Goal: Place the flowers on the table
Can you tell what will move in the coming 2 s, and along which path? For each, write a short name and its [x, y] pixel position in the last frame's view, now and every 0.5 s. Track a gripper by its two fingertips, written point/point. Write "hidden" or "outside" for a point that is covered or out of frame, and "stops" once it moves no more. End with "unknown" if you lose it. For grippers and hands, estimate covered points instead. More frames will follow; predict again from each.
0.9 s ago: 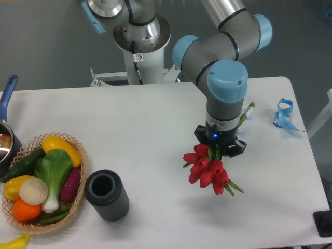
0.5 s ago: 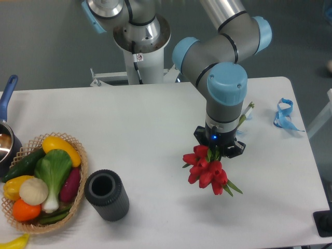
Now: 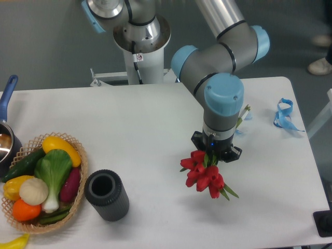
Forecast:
red tulip bouquet: [212, 160] [206, 169] [201, 186] stops
gripper: [219, 161]/[210, 157] [213, 169]/[203, 164] [215, 178]/[197, 170] [224, 179]/[196, 167] [226, 163]/[198, 152]

